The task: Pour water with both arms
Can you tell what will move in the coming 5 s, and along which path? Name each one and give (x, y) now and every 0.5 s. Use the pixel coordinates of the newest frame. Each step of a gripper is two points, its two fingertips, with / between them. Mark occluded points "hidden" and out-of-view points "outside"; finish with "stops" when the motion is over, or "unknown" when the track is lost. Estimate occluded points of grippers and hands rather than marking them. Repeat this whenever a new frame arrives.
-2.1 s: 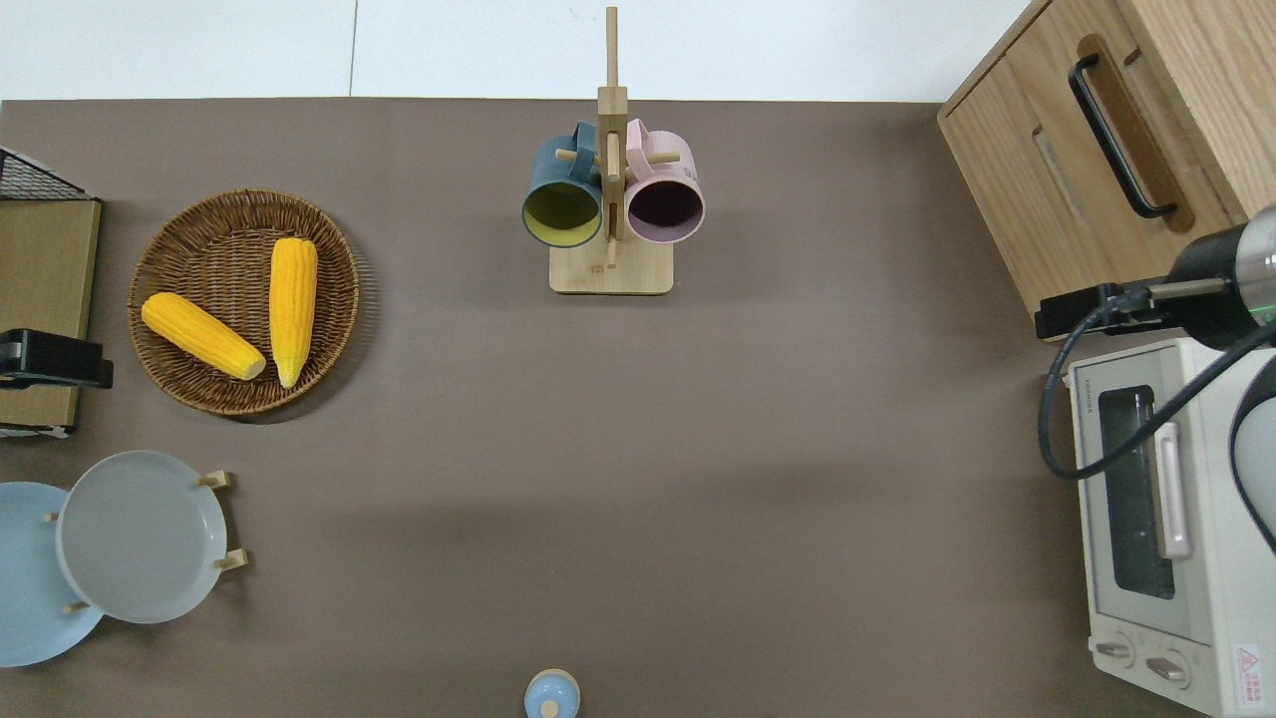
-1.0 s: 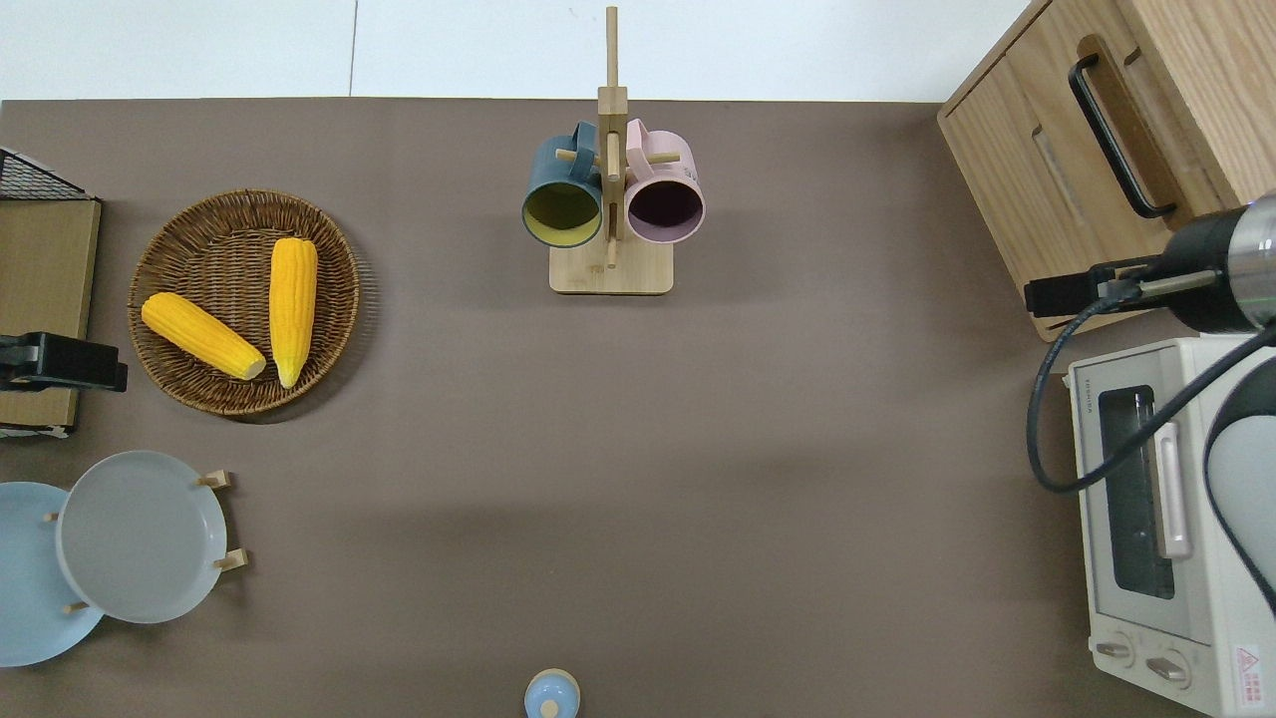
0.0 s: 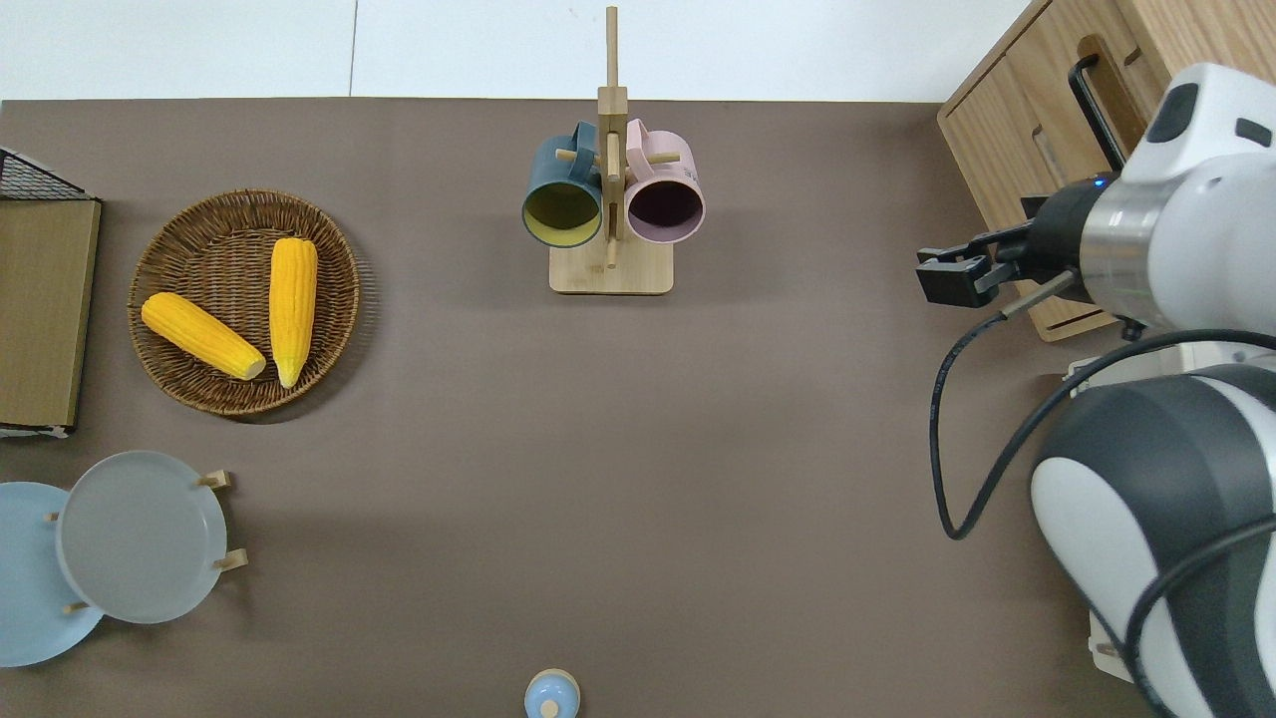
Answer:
right gripper: (923, 261)/(931, 297) (863, 275)/(878, 315) (803, 290)/(825, 332) (755, 282)/(782, 319) (714, 259)/(746, 285) (703, 241)/(736, 262) (693, 224)/(727, 240) (687, 216)/(721, 228) (682, 209)/(715, 217) stops

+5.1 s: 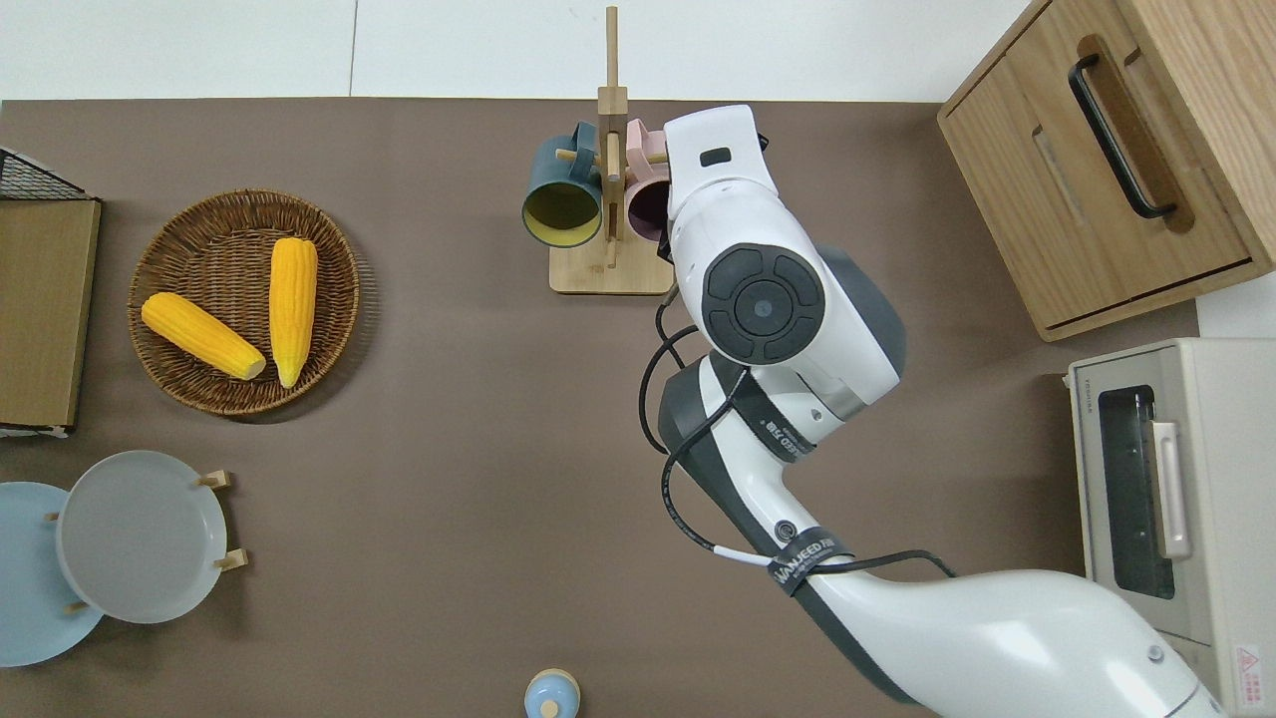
right gripper: (678, 203)/(712, 207) (681, 203)/(707, 206) (685, 202)/(702, 204) (687, 201)/(700, 203) (689, 201)/(701, 203) (691, 201)/(703, 203) (693, 200)/(705, 202) (695, 200)/(707, 202) (698, 199)/(710, 201) (703, 197)/(715, 199) (708, 193)/(720, 195)

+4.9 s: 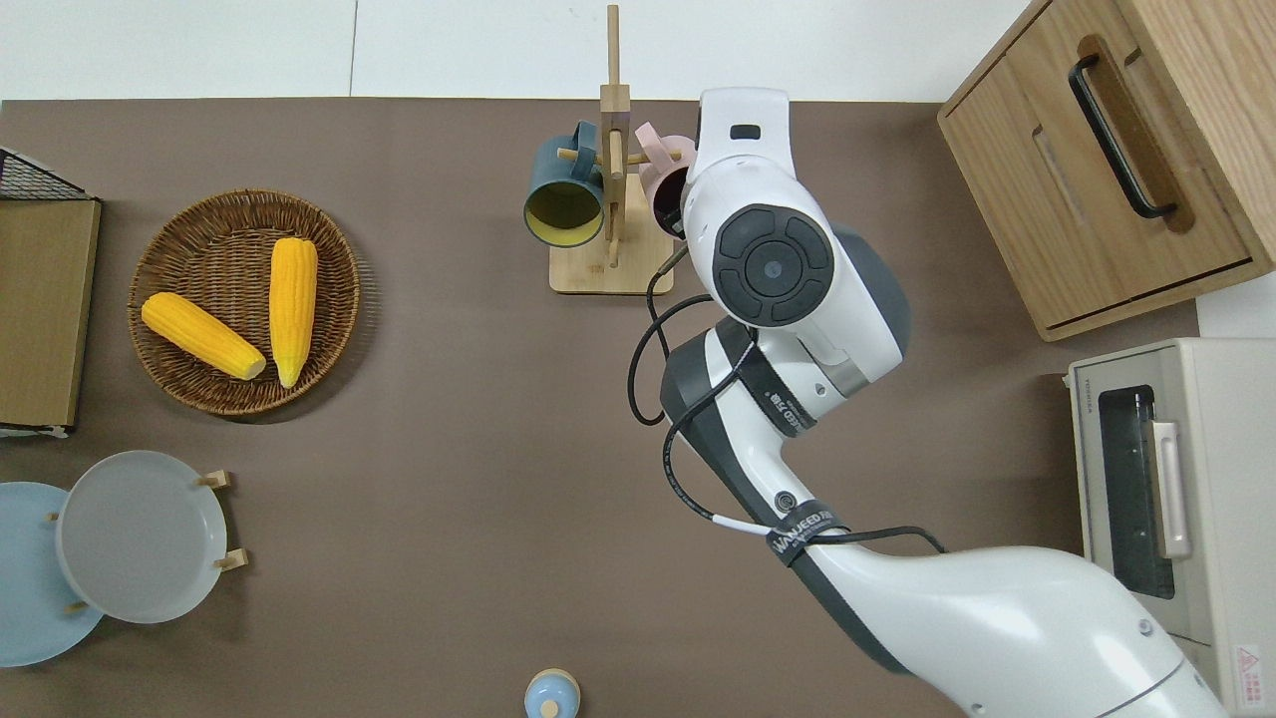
pink mug: (680, 184) (696, 177) (713, 170) (760, 176) (827, 189) (850, 245) (754, 297) (649, 347) (540, 383) (461, 405) (443, 403)
white bottle with metal end: hidden hidden hidden hidden hidden hidden hidden (5, 389) (16, 417) (45, 439) (74, 449)
left gripper: outside outside outside outside outside outside outside outside (24, 383)/(0, 435) (82, 425)/(45, 483) (132, 449)/(90, 505)
right gripper: (706, 193)/(718, 195) (722, 187)/(734, 189) (737, 180)/(749, 182) (785, 187)/(796, 191) (853, 203)/(863, 211) (870, 261)/(878, 271) (775, 312)/(785, 320) (671, 361)/(683, 367) (560, 397)/(572, 403) (477, 415)/(489, 420) (459, 413)/(471, 419)

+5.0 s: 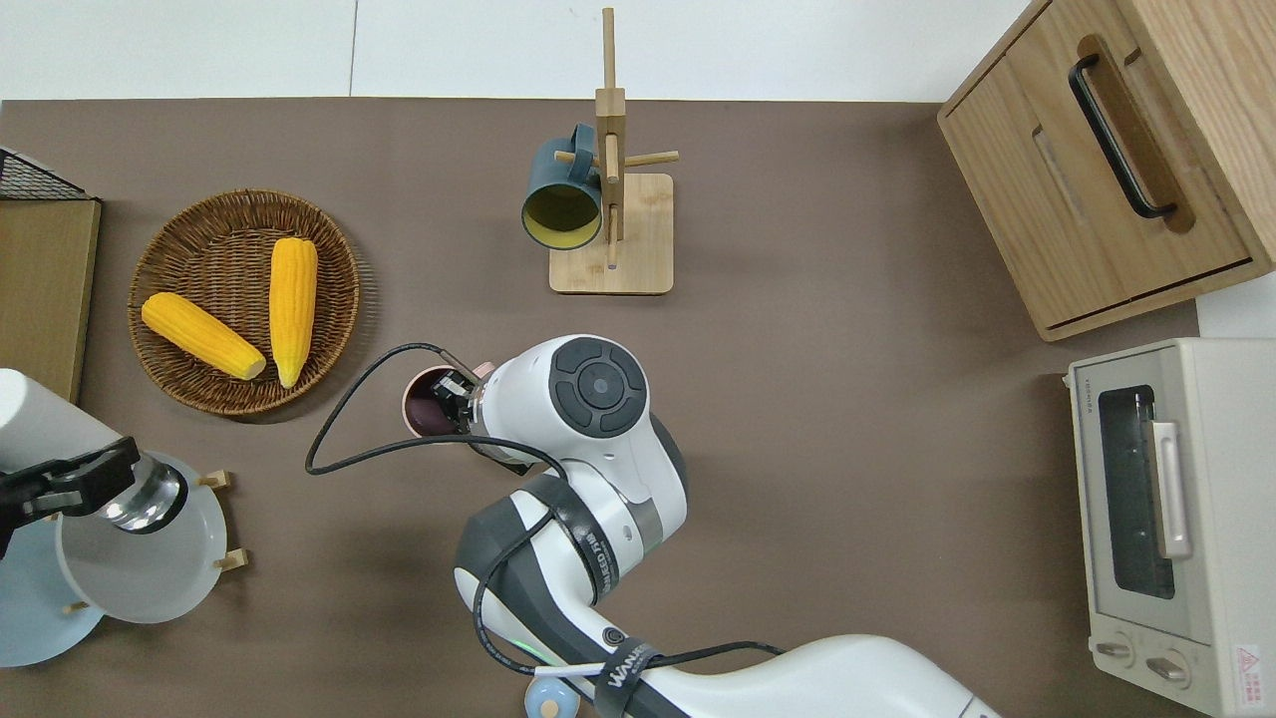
white bottle with metal end: (74, 449) (81, 454) (102, 459) (123, 463) (149, 468) (196, 484) (234, 501) (286, 509) (317, 506) (337, 497) (354, 494)
left gripper: (132, 449)/(90, 505) (139, 454)/(97, 510) (163, 461)/(120, 517) (188, 468)/(143, 523) (217, 477)/(170, 531) (260, 496)/(212, 545) (295, 515)/(243, 556) (342, 525)/(288, 558) (370, 523)/(314, 550) (388, 515)/(329, 538) (402, 512)/(342, 529)
right gripper: (459, 413)/(471, 419) (449, 413)/(465, 423) (461, 393)/(477, 408) (473, 372)/(491, 393) (504, 347)/(521, 374) (659, 314)/(667, 344) (815, 295)/(821, 325) (950, 275)/(955, 304) (1017, 269)/(1021, 299) stops

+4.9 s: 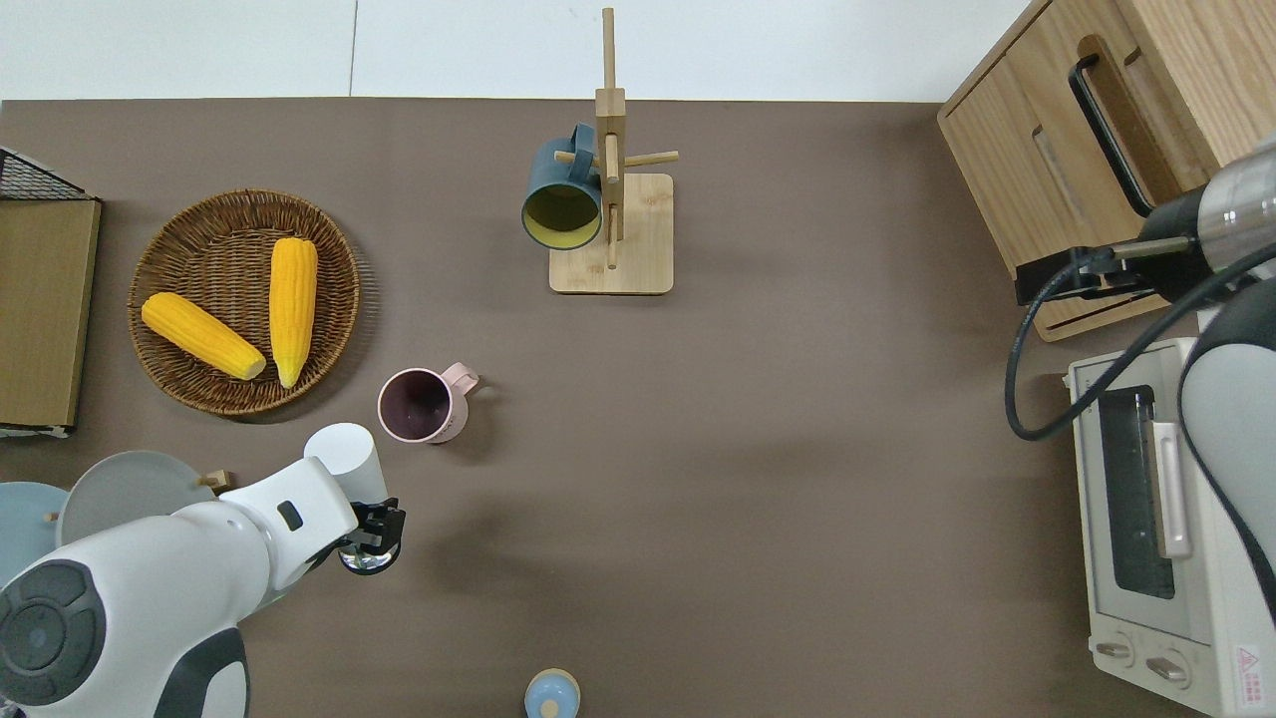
white bottle with metal end: (353, 495) (364, 490) (373, 489) (380, 489) (383, 491) (381, 495) (379, 495) stops
left gripper: (401, 513)/(341, 531) (411, 508)/(349, 522) (419, 507)/(351, 513) (426, 501)/(354, 502) (429, 499)/(355, 497) (427, 503)/(353, 499) (425, 503)/(351, 499) (425, 501)/(351, 497) stops

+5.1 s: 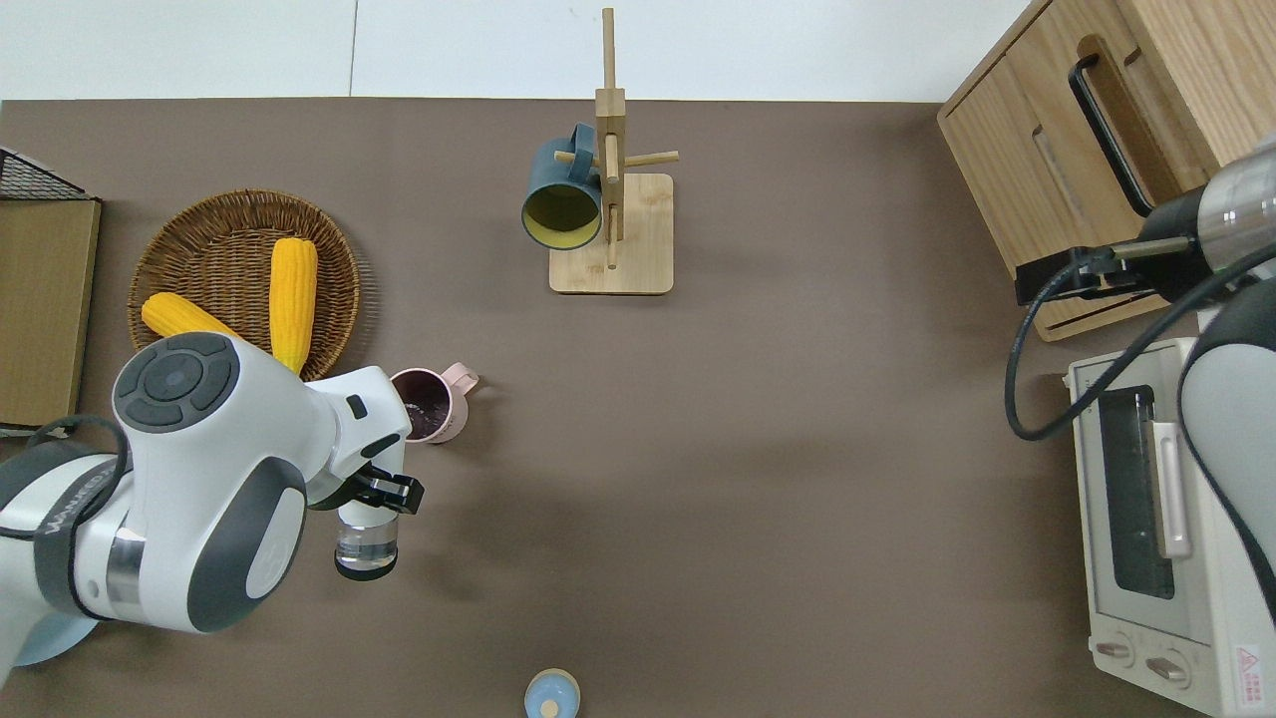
white bottle with metal end: (371, 489) (369, 487) (367, 485) (322, 460) (271, 432) (186, 396) (73, 359) (8, 341) hidden hidden hidden
left gripper: (421, 493)/(345, 491) (418, 490)/(342, 488) (415, 487)/(339, 485) (373, 465)/(304, 476) (325, 440)/(265, 466) (249, 406)/(199, 445) (181, 377)/(144, 423) outside outside outside outside

